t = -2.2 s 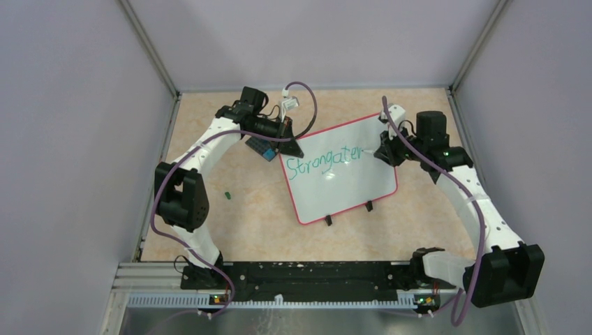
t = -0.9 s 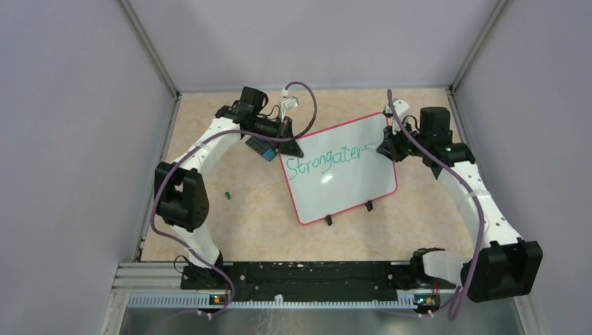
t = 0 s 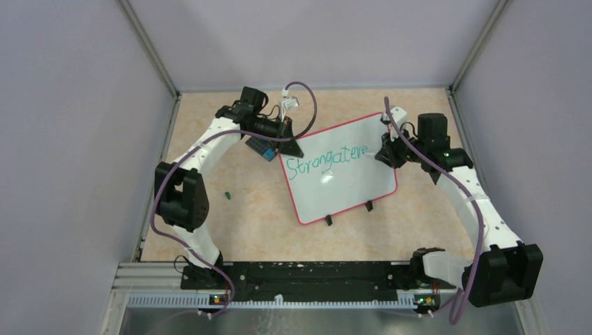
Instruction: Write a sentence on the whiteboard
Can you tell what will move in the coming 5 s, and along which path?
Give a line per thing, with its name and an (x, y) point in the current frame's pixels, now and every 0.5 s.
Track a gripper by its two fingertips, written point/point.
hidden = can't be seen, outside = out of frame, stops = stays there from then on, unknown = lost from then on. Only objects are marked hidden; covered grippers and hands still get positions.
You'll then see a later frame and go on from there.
white marker with green tip: (377, 156) (381, 159) (382, 154) (383, 152) (384, 154) (385, 156) (384, 156) (384, 153) (385, 149) stops
robot's right gripper: (376, 156)/(378, 154) (380, 157)/(382, 156) (382, 152)/(383, 151) (382, 150)/(384, 149) (384, 149)/(385, 148) (385, 156)/(386, 154) (384, 156)/(386, 155) (383, 152)/(385, 151) (386, 147)/(387, 146) stops

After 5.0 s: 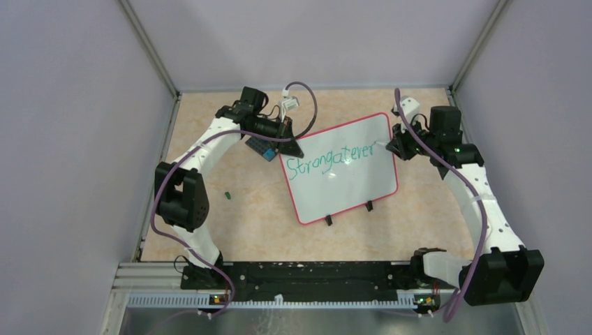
white marker with green tip: (388, 147) (388, 147) (388, 152) (392, 145) (392, 144) (391, 156) (388, 163) (372, 171) (351, 195) (337, 201) (333, 197)
robot's right gripper: (388, 145)/(390, 144) (388, 146)/(390, 145) (389, 151)/(390, 150) (392, 145)/(393, 143) (392, 143)/(393, 142) (391, 154)/(393, 153) (387, 163)/(388, 161) (375, 167)/(376, 165) (346, 199)/(347, 197) (334, 199)/(334, 197) (329, 196)/(330, 195)

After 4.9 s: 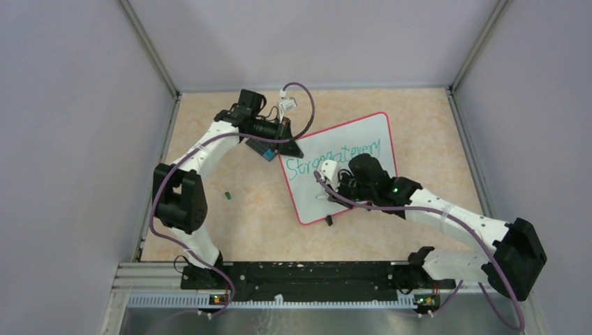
white marker with green tip: (332, 198) (340, 193) (344, 191) (337, 187) (339, 189) (344, 193) (347, 193) (347, 190) (349, 192) (353, 195) (356, 186)
robot's right gripper: (329, 197)/(329, 195) (338, 191)/(339, 189) (342, 191)/(343, 189) (335, 185)/(336, 183) (337, 193)/(338, 191) (342, 196)/(343, 194) (346, 192)/(347, 190) (346, 187)/(347, 185) (348, 190)/(349, 188) (353, 193)/(354, 192) (355, 183)/(356, 181)

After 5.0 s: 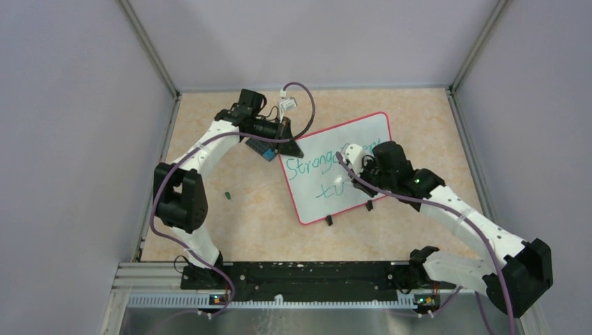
robot's right gripper: (355, 183)/(356, 181) (356, 190)/(357, 188) (359, 193)/(360, 191) (362, 184)/(363, 182) (359, 185)/(360, 183) (358, 182)/(359, 180) (362, 193)/(363, 192) (360, 184)/(361, 183) (363, 180)/(364, 179) stops

